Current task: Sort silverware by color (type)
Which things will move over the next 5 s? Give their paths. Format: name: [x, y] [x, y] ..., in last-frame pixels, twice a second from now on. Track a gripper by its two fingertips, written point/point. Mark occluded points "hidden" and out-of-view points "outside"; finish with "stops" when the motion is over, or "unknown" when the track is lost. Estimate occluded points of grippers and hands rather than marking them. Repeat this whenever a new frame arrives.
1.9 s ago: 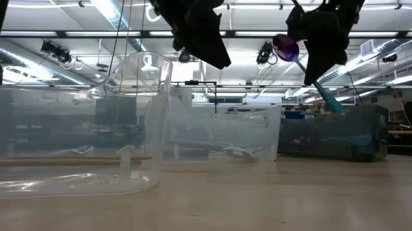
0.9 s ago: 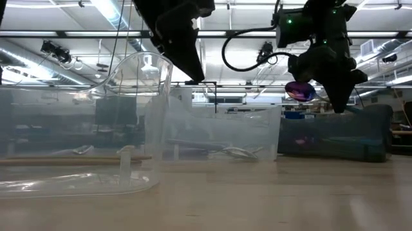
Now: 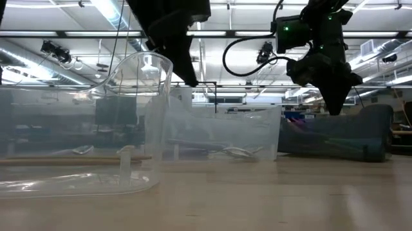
wooden spoon: [162, 155] [162, 155] [162, 155] [162, 155] [162, 155] [162, 155] [162, 155] [162, 155] [162, 155] [162, 150] [164, 129]
robot's left gripper: [193, 84]/[196, 85] [190, 90]/[193, 92] [182, 90]/[185, 93] [181, 90]/[184, 93] [167, 99]/[169, 103] [173, 109]/[177, 111] [170, 118]/[177, 118] [162, 135]/[170, 136] [153, 153]/[163, 153] [153, 153]/[154, 153] [158, 140]/[158, 140]
robot's right gripper: [335, 114]/[337, 115] [311, 120]/[314, 120] [293, 121]/[297, 121] [295, 124]/[298, 126] [291, 105]/[293, 105] [287, 71]/[288, 72] [297, 44]/[296, 49] [307, 49]/[303, 57] [308, 48]/[303, 56] [319, 48]/[310, 57] [320, 54]/[311, 61]

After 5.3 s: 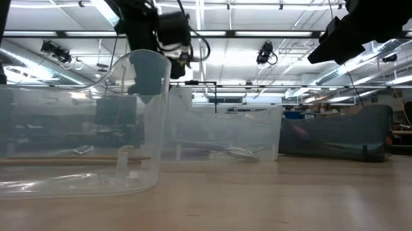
wooden spoon: [165, 117] [164, 64] [122, 19] [59, 34] [43, 50] [48, 99] [49, 133] [51, 149] [53, 156] stops
robot's left gripper: [163, 120]/[163, 120] [166, 67]/[166, 67] [131, 23]/[131, 22] [65, 36]/[65, 34] [18, 36]/[19, 35] outside/[0, 94] outside outside [4, 118]/[10, 110] [63, 82]/[69, 76] [85, 81]/[90, 80]
robot's right gripper: [318, 55]/[310, 62] [317, 58]/[310, 64] [309, 66]/[304, 70] stops

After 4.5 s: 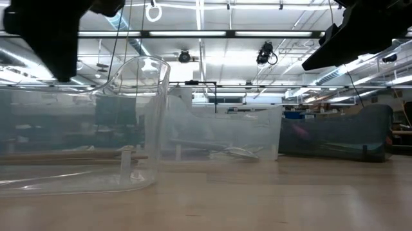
robot's left gripper: [63, 82]/[69, 76] [85, 81]/[90, 80] [84, 84]/[87, 86] [72, 102]/[78, 102] [64, 128]/[81, 128] [58, 151]/[74, 150] [51, 160]/[59, 162] [50, 158]/[53, 159] [61, 145]/[61, 146] [65, 147]/[73, 149] [78, 151]/[84, 152]

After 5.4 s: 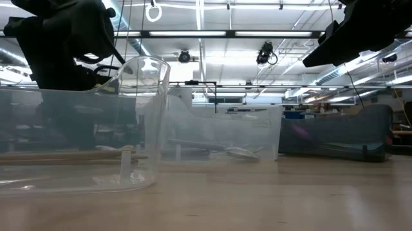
silver spoon with gray handle: [80, 152] [94, 134] [112, 108] [140, 77] [169, 68] [199, 87] [199, 114] [199, 125] [200, 140] [201, 148] [201, 148]
robot's left gripper: [87, 160]/[88, 160] [103, 130]/[104, 130] [128, 104]/[128, 104] [161, 70]/[161, 70] [186, 60]/[186, 60] [213, 78]/[213, 78] [214, 110]/[214, 110] [213, 112]/[214, 114] [205, 89]/[208, 88] [186, 107]/[189, 108] [142, 132]/[146, 133]

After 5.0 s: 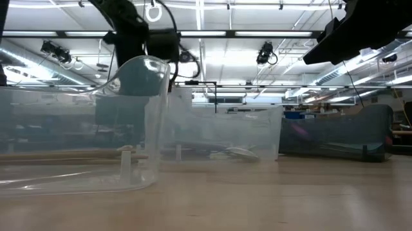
wooden spoon: [143, 153] [143, 153] [143, 153] [139, 143] [118, 113] [92, 79] [67, 45] [58, 70] [56, 99] [61, 147] [61, 147]
robot's left gripper: [142, 132]/[146, 133] [135, 144]/[138, 145] [128, 153]/[131, 153] [134, 143]/[135, 143] [144, 115]/[144, 115] [145, 49]/[145, 48] [9, 22]/[7, 18] outside outside [56, 74]/[54, 65] [125, 40]/[125, 35]
robot's right gripper: [310, 59]/[305, 63] [310, 57]/[304, 61] [310, 57]/[304, 61] [309, 56]/[303, 60] [308, 54]/[303, 59] [309, 56]/[304, 60] [308, 54]/[303, 58] [308, 53]/[303, 58] [308, 53]/[303, 58] [311, 46]/[305, 51] [302, 36]/[302, 36]

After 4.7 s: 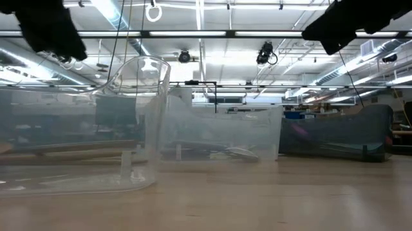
robot's left gripper: [84, 58]/[83, 51] [146, 31]/[146, 29] [175, 25]/[175, 25] [162, 69]/[162, 69] [130, 69]/[130, 69] [107, 64]/[107, 64] [100, 48]/[99, 47] stops
robot's right gripper: [306, 35]/[302, 39] [305, 31]/[305, 31] [306, 48]/[306, 49] [310, 52]/[310, 52] [319, 46]/[319, 46] [320, 51]/[320, 51] stops

